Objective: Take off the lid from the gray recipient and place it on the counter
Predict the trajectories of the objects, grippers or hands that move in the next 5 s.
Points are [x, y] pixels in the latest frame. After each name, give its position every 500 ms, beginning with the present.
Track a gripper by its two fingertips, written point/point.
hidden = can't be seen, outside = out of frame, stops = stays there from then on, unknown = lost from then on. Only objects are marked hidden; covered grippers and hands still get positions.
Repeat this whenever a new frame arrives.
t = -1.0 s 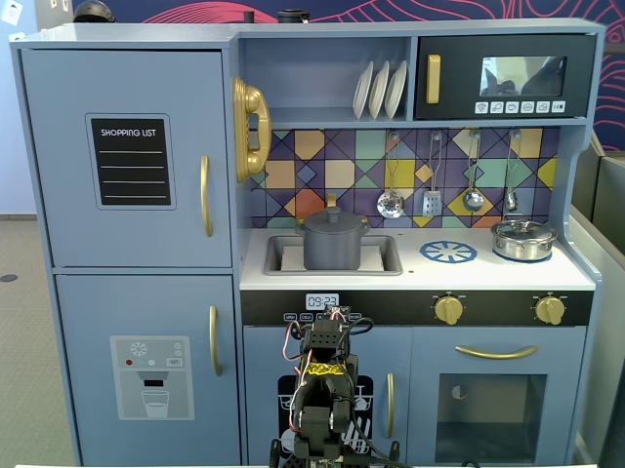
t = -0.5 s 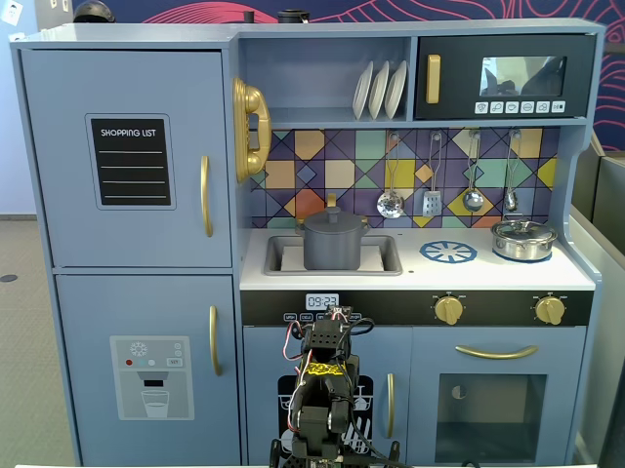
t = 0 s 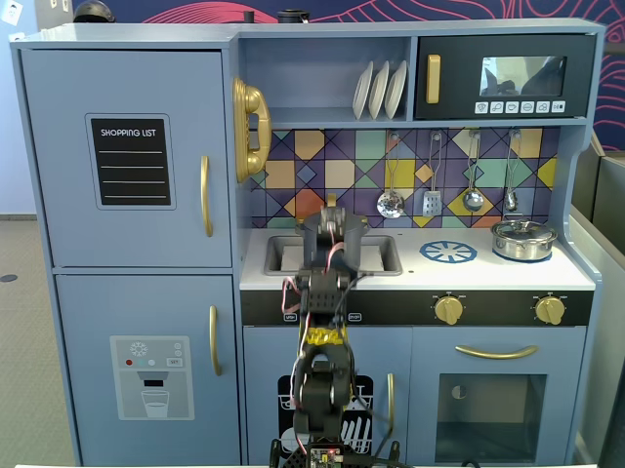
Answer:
gray pot lid: [333, 221] [333, 221] [333, 221] [333, 221] [333, 221] [337, 212] [407, 219] [435, 232] [435, 249] [435, 263] [435, 263]
black robot gripper: [326, 250]/[334, 250] [324, 225]/[345, 225] [325, 217]/[352, 217] [326, 214]/[351, 214] [327, 214]/[339, 213] [330, 204]/[342, 203] [400, 213]/[411, 210] [428, 227]/[440, 224] [430, 244]/[442, 241] [421, 253]/[435, 251] [373, 231]/[389, 230]

